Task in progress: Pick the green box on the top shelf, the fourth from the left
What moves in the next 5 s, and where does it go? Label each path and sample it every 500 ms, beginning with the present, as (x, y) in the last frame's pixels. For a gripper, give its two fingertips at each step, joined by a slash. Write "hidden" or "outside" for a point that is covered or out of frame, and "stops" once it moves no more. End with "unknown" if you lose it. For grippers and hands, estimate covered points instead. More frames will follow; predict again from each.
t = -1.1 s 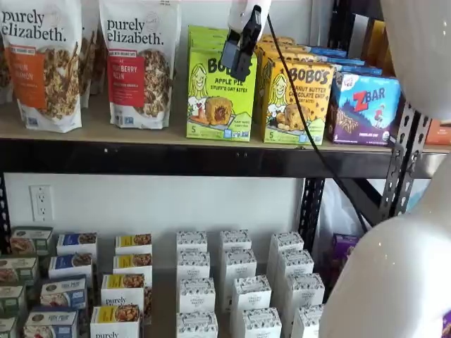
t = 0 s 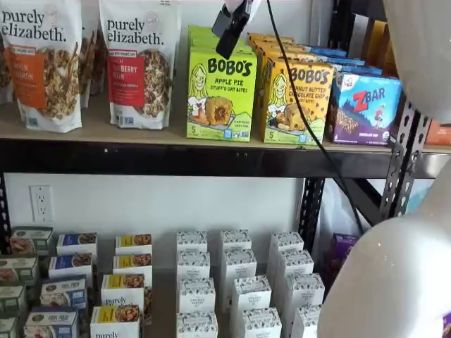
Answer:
green Bobo's apple pie box: (221, 94) (221, 94) (221, 94) (221, 94) (221, 94) (221, 94) (221, 94) (221, 93) (220, 92) (220, 91) (228, 88)
robot gripper with black fingers: (223, 56)/(217, 34) (233, 65)/(225, 42) (241, 73)/(232, 50) (240, 77)/(233, 54) (239, 79)/(233, 56) (237, 78)/(233, 60) (235, 78)/(232, 64) (233, 77)/(231, 65) (233, 77)/(231, 64) (233, 76)/(231, 63) (241, 71)/(238, 59)

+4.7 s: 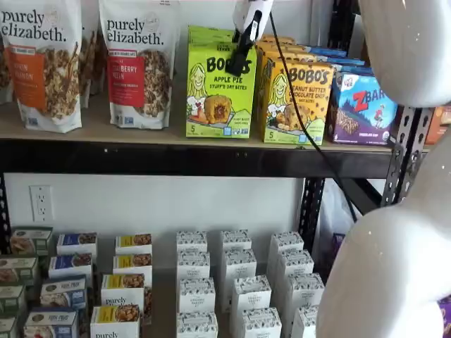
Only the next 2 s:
green Bobo's apple pie box: (221, 89) (233, 88) (247, 88) (270, 101) (281, 120)
robot gripper with black fingers: (233, 74)/(231, 61) (246, 69)/(242, 57) (261, 67)/(257, 55) (286, 77)/(281, 65) (299, 97)/(293, 83)

